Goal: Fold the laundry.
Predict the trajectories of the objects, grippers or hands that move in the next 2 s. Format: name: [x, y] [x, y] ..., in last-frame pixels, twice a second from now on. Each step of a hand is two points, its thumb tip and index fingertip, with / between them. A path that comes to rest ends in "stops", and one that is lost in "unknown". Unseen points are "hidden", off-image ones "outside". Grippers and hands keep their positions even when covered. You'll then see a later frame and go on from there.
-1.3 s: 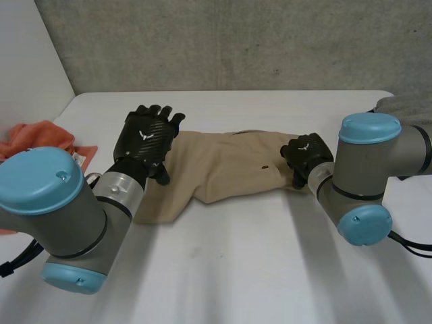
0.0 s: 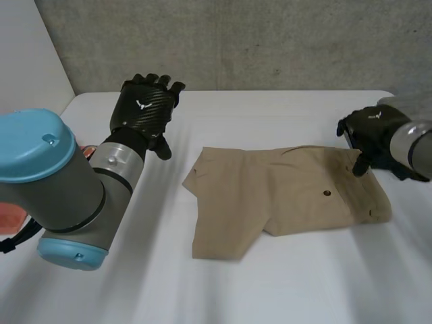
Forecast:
khaki shorts: [280, 194] [274, 183] [268, 171] [248, 122] [216, 37]
left robot hand: [166, 157]/[183, 86] [171, 152]/[183, 102] [175, 148]/[183, 117] [178, 145]/[183, 127] outside
right robot hand: [357, 173]/[339, 134] [344, 145]/[330, 114] [330, 117]/[321, 94] [322, 100]/[316, 82] outside

